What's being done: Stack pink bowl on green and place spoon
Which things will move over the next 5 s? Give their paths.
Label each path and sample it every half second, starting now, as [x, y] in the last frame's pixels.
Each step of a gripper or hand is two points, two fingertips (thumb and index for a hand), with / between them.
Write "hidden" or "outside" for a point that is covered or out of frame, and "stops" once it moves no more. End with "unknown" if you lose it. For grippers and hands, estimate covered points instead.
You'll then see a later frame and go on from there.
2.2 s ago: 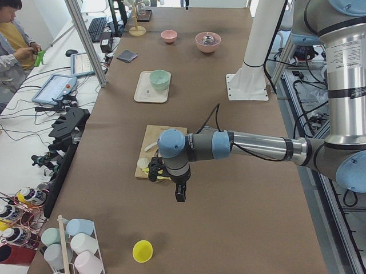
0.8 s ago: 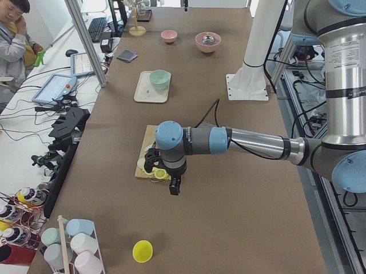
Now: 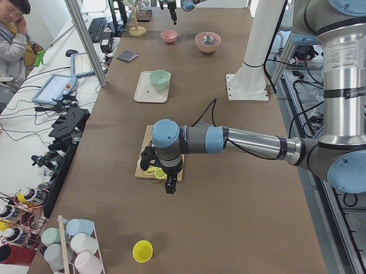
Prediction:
small pink bowl: [169, 36] [169, 36] [167, 37] [166, 39] [164, 42] [158, 56] [158, 63] [157, 69] [158, 72] [159, 74] [160, 75]
left gripper: [170, 194]/[171, 191] [167, 192]/[169, 189] [165, 191]/[167, 188] [163, 189]/[165, 187] [162, 187]/[164, 185] [163, 179]/[164, 176] [164, 175]/[165, 172] [165, 170]/[166, 168] [162, 164]/[162, 161] [158, 157]/[157, 153] [154, 150]/[153, 146]
right gripper: [174, 25]/[176, 23] [171, 32]/[172, 31] [169, 34]/[170, 33] [167, 36]/[168, 35] [165, 39]/[167, 39] [161, 54]/[163, 54] [161, 61]/[163, 60] [161, 68]/[164, 67] stops

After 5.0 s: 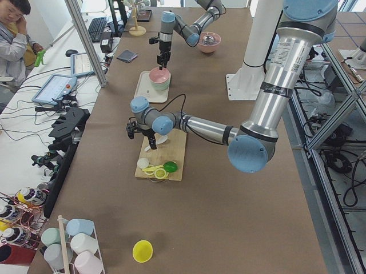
white spoon: [157, 143] [157, 143] [155, 137] [151, 119] [152, 86] [156, 80] stops
left gripper: [154, 150]/[153, 146] [155, 148]/[154, 145] [154, 141]/[153, 138] [151, 122]/[150, 119] [153, 87]/[152, 85] [156, 81]/[155, 79] [155, 99]/[154, 96] [150, 139]/[150, 136] [144, 179]/[146, 176] [141, 203]/[145, 200] [146, 209]/[149, 206]
right gripper: [160, 70]/[165, 68] [160, 65]/[167, 63] [160, 58]/[168, 56] [160, 47]/[167, 46] [164, 34]/[169, 31] [166, 29]/[170, 26] [169, 25]/[172, 22] [171, 20]/[174, 17] [174, 14]/[176, 13] [175, 11]/[177, 10] [176, 9]/[178, 9]
hand on the left: [23, 22]/[23, 15] [23, 22]/[23, 15] [23, 22]/[23, 15] [23, 22]/[23, 15] [23, 22]/[23, 15] [23, 22]/[23, 15] [23, 22]/[23, 15] [23, 22]/[23, 15] [23, 22]/[23, 15] [23, 22]/[23, 16] [27, 27]/[28, 24]

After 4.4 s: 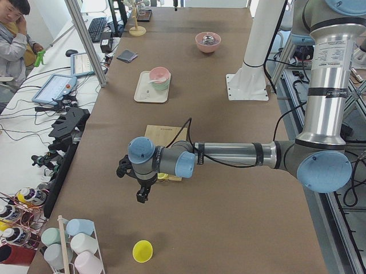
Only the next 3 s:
left gripper: [140, 203]/[144, 200] [145, 208]/[149, 205] [150, 213]/[154, 210] [154, 218]/[157, 214] stops
hand on the left: [23, 22]/[23, 15] [26, 26]/[28, 23] [30, 31]/[32, 30] [32, 35]/[36, 36] [31, 36]/[35, 37] [33, 41]/[36, 43] [34, 43]/[38, 46]
hand on the right: [37, 51]/[42, 50] [37, 50]/[42, 50] [37, 50]/[42, 49] [36, 47]/[41, 48] [35, 38]/[39, 40] [35, 40]/[39, 43] [35, 42]/[39, 45]

